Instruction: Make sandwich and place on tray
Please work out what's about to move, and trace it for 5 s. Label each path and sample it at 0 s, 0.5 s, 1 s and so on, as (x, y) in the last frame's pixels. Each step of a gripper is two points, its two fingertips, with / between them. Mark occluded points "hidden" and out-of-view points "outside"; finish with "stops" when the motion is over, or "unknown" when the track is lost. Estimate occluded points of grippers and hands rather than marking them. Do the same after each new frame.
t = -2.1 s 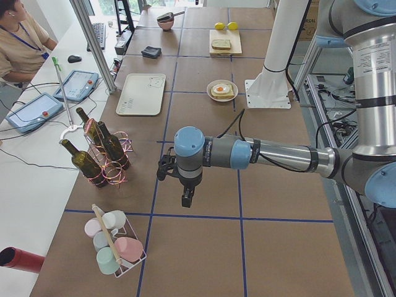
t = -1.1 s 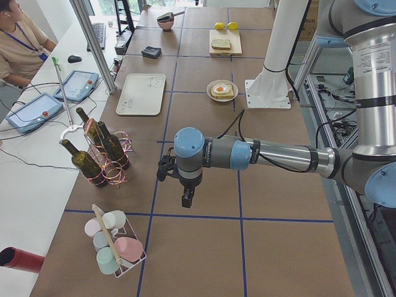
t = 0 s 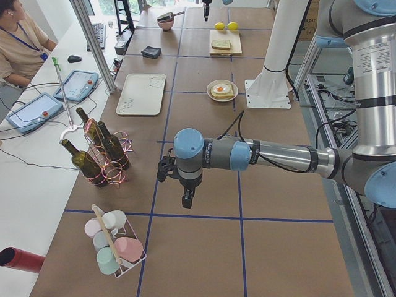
top bread slice: (221, 44) (221, 44) (221, 44) (221, 44) (221, 44) (221, 44) (221, 44) (222, 43) (223, 43) (223, 43) (218, 52)
robot's right gripper: (205, 22)/(204, 19) (211, 33)/(210, 29) (215, 40)/(214, 37) (219, 42)/(218, 39) (222, 41)/(221, 39) (221, 42)/(220, 40) (221, 43)/(220, 41) (221, 43)/(221, 42) (222, 42)/(222, 42) (222, 40)/(222, 40) (213, 45)/(213, 45)

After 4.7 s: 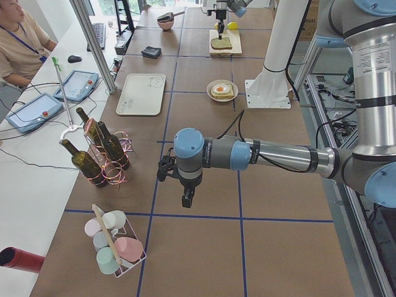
top bread slice: (221, 43) (216, 56) (212, 69) (216, 75) (219, 81) (222, 87) stops
robot's left gripper: (189, 204)/(194, 183) (189, 204)/(194, 183) (188, 204)/(193, 183) (188, 204)/(193, 183) (188, 204)/(193, 183) (188, 204)/(193, 183) (187, 202)/(193, 181) (174, 189)/(182, 169) (156, 168)/(168, 151) (172, 140)/(183, 126) (198, 118)/(203, 104)
robot's right gripper: (220, 41)/(219, 41) (210, 49)/(210, 49) (213, 67)/(213, 67) (222, 80)/(222, 80) (222, 82)/(222, 82) (221, 82)/(220, 82) (211, 73)/(210, 70) (194, 56)/(193, 51) (189, 33)/(186, 28) (193, 17)/(191, 12) (196, 13)/(195, 8)

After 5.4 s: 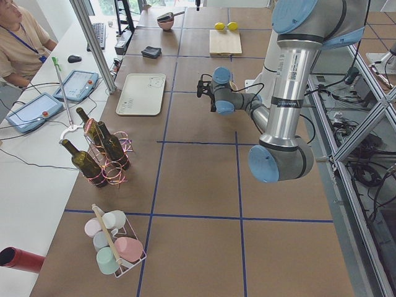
top bread slice: (222, 87) (222, 87) (222, 87) (222, 86) (222, 85) (206, 82) (181, 78) (156, 75) (146, 77) (145, 82) (145, 83)
white plate with bread and fried egg: (222, 91) (222, 91) (222, 90) (222, 90) (222, 89) (207, 86) (181, 83) (156, 81) (145, 83) (143, 89) (142, 90)
robot's left gripper: (212, 110)/(213, 96) (217, 107)/(217, 98) (221, 105)/(221, 99) (223, 104)/(223, 99) (223, 101)/(223, 101) (216, 98)/(216, 97) (189, 94)/(189, 93) (156, 91)/(156, 91) (141, 93)/(141, 93) (141, 99)/(141, 96) (139, 100)/(143, 89)

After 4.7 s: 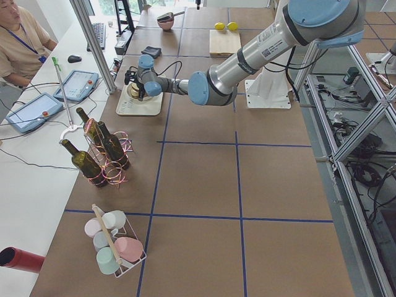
robot's left gripper: (141, 100)/(142, 95) (137, 98)/(142, 87) (137, 101)/(143, 89) (150, 123)/(159, 109) (158, 166)/(169, 151) (168, 194)/(179, 175) (186, 218)/(193, 196) (185, 218)/(191, 195) (180, 214)/(187, 192) stops
robot's right gripper: (198, 11)/(196, 5) (197, 11)/(196, 5) (197, 11)/(196, 5) (198, 10)/(197, 4) (204, 7)/(203, 2) (208, 3)/outside stops

